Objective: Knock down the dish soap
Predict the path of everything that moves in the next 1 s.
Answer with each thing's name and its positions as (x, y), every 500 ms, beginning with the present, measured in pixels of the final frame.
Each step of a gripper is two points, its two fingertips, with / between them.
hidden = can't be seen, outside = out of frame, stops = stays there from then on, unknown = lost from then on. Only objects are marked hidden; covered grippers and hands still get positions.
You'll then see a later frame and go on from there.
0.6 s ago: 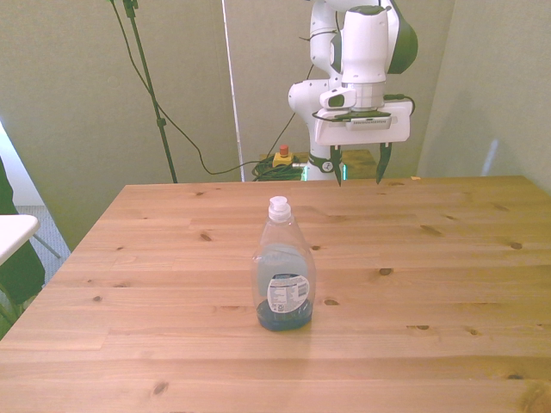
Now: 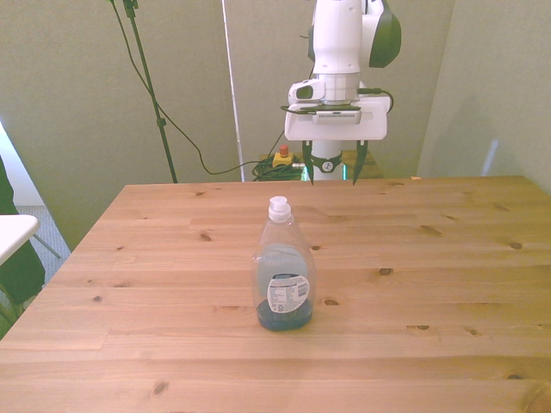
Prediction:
robot gripper: (313, 185)/(354, 185) (291, 199)/(322, 200) (285, 228)/(299, 229)

